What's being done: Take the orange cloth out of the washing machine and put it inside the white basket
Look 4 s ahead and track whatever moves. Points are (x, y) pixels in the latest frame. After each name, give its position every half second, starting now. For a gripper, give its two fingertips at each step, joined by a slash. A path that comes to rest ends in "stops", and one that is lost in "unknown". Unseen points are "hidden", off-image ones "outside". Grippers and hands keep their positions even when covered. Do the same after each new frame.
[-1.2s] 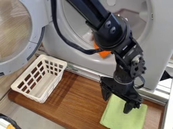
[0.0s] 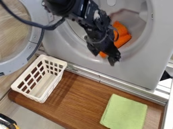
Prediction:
orange cloth: (112, 40) (112, 40) (112, 40) (110, 43) (94, 52) (76, 62) (66, 69) (57, 77) (47, 84)
black robot gripper: (96, 56)/(112, 66) (95, 50)/(109, 58) (95, 45)/(105, 51) (100, 50)/(105, 54) (84, 58)/(89, 61) (66, 65)/(72, 68) (55, 68)/(65, 72) (44, 71)/(58, 75) (33, 74)/(50, 79)

